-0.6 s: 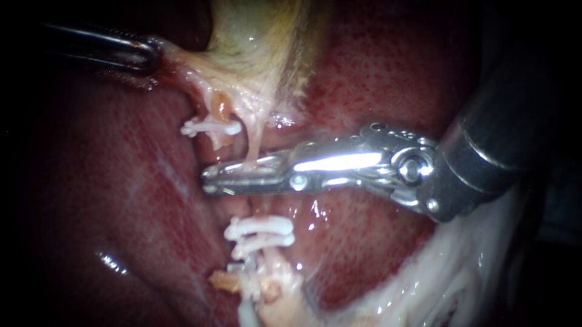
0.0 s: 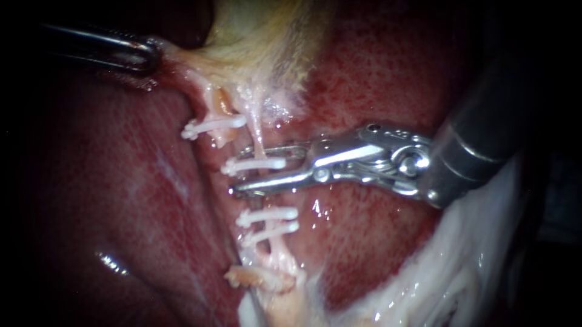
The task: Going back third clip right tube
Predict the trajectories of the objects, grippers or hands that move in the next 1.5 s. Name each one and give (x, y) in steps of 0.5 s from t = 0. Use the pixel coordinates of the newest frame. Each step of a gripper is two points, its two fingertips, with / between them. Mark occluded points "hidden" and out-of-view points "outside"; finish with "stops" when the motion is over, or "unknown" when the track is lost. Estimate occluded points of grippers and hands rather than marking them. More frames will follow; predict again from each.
white surgical clip: (254, 165) (255, 165) (264, 166) (280, 166)
yellow-green gallbladder: (260, 55) (261, 55) (268, 57) (276, 58)
left gripper: (158, 51)/(154, 66) (160, 53)/(155, 68) (175, 63)/(170, 79) (196, 77)/(190, 92)
right gripper: (241, 151)/(230, 191) (317, 145)/(317, 203) (353, 152)/(354, 212) (356, 151)/(356, 212)

